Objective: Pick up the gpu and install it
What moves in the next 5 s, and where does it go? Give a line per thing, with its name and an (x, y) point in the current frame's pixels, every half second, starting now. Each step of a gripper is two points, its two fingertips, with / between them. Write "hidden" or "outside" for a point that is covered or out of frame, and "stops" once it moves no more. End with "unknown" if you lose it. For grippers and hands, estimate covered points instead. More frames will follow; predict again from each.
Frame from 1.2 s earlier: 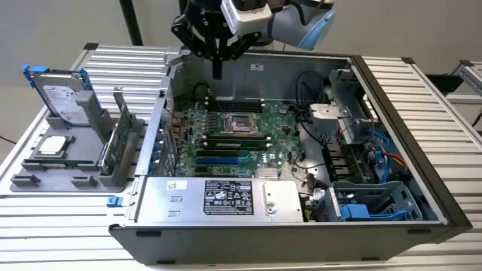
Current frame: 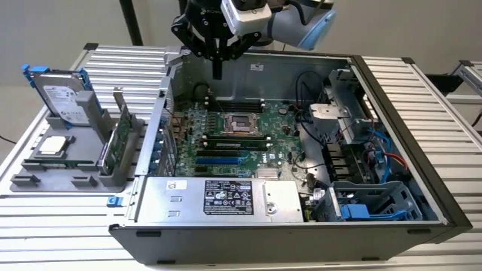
gripper: (217, 77)/(217, 77) (217, 77)/(217, 77) (216, 77)/(216, 77) (213, 77)/(213, 77) (210, 76)/(210, 76) (208, 76)/(208, 76) (206, 76)/(206, 76) (204, 76)/(204, 76) (201, 76)/(201, 76) (198, 76)/(198, 76) (195, 76)/(195, 76)

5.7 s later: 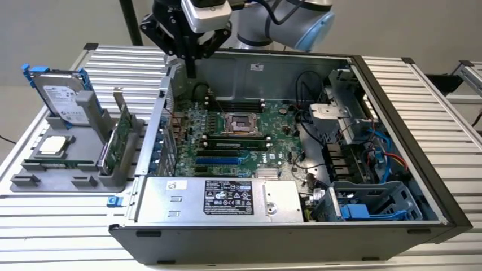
gripper: (192, 76)/(192, 76) (189, 76)/(189, 76) (188, 76)/(188, 76) (187, 76)/(187, 76) (185, 76)/(185, 76) (183, 76)/(183, 76) (181, 76)/(181, 76) (180, 76)/(180, 76) (178, 76)/(178, 76) stops

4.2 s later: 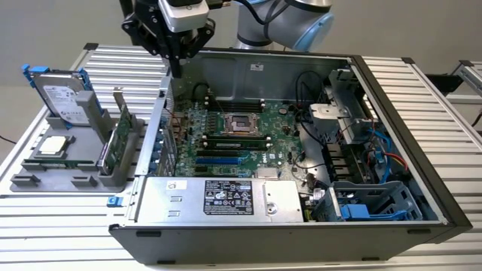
gripper: (177, 76)/(177, 76) (175, 76)/(175, 76) (174, 76)/(174, 76) (172, 76)/(172, 76) (171, 76)/(171, 76) (169, 75)/(169, 75) (168, 75)/(168, 75) (166, 75)/(166, 75) (164, 75)/(164, 75) stops

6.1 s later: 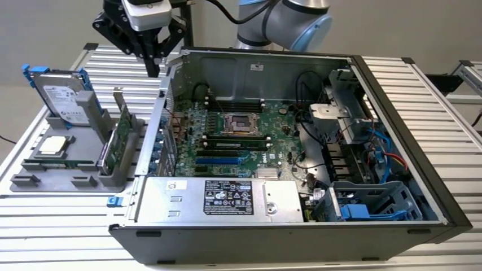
gripper: (154, 75)/(154, 75) (151, 75)/(151, 75) (149, 75)/(149, 75) (147, 75)/(147, 75) (146, 75)/(146, 75) (145, 75)/(145, 75) (143, 75)/(143, 75) (141, 75)/(141, 75) stops

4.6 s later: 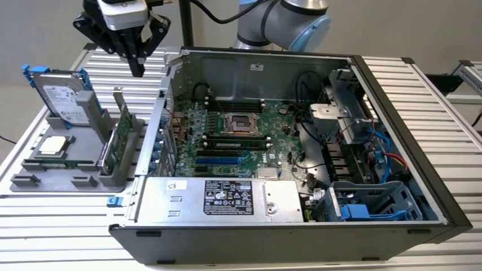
gripper: (139, 75)/(139, 75) (138, 75)/(138, 75) (137, 75)/(137, 75) (136, 75)/(136, 75) (135, 75)/(135, 75) (135, 75)/(135, 75) (135, 75)/(135, 75) (134, 75)/(134, 75) (129, 74)/(129, 74) (125, 74)/(125, 74) (123, 74)/(123, 74)

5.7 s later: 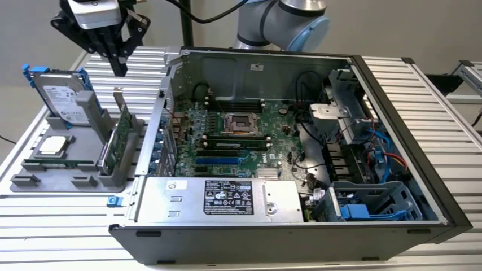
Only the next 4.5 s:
gripper: (121, 74)/(121, 74) (120, 74)/(120, 74) (119, 74)/(119, 74) (117, 74)/(117, 74) (115, 74)/(115, 74) (110, 74)/(110, 74) (107, 74)/(107, 74) (106, 74)/(106, 74) (100, 74)/(100, 74) (93, 74)/(93, 74)

